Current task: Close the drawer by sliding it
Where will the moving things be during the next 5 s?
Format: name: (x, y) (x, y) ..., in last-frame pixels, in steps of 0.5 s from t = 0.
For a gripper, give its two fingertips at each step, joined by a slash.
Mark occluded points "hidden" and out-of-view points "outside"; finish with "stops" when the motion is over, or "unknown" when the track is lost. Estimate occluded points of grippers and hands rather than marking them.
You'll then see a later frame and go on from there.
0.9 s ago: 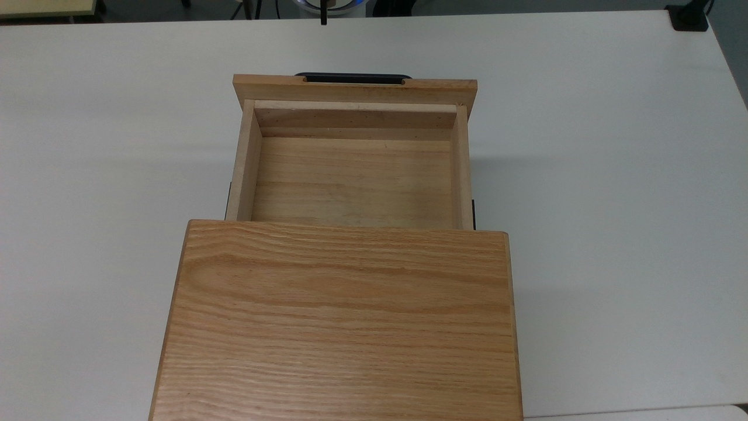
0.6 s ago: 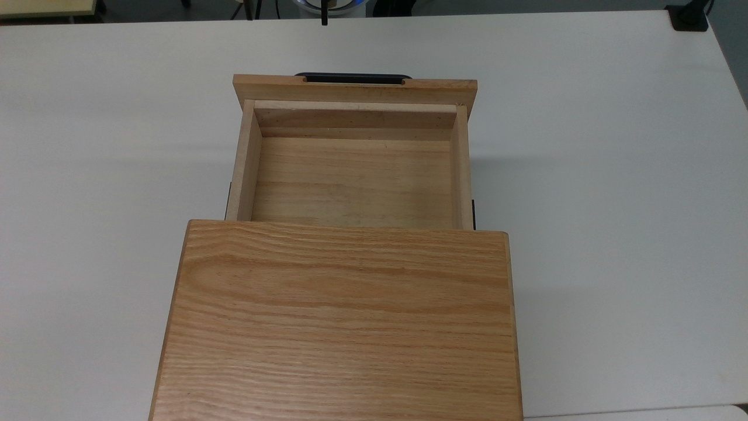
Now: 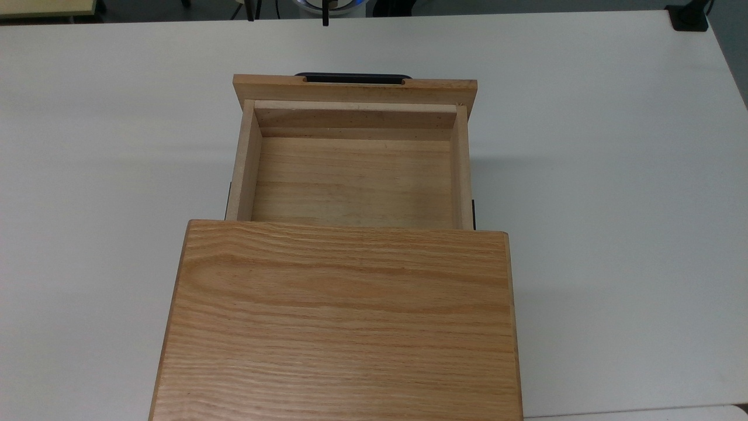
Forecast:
wooden drawer with black handle: (353, 172) (353, 172) (353, 172) (353, 175) (351, 207) (348, 267) (345, 319) (345, 327) stops
black robot gripper: (251, 20)/(326, 25) (272, 32)/(334, 25) (315, 44)/(337, 41) (347, 74)/(354, 74) (351, 120)/(356, 120) (334, 175)/(340, 175) (318, 212)/(325, 213) (310, 213)/(317, 214) (301, 122)/(309, 125) (338, 38)/(342, 38) outside

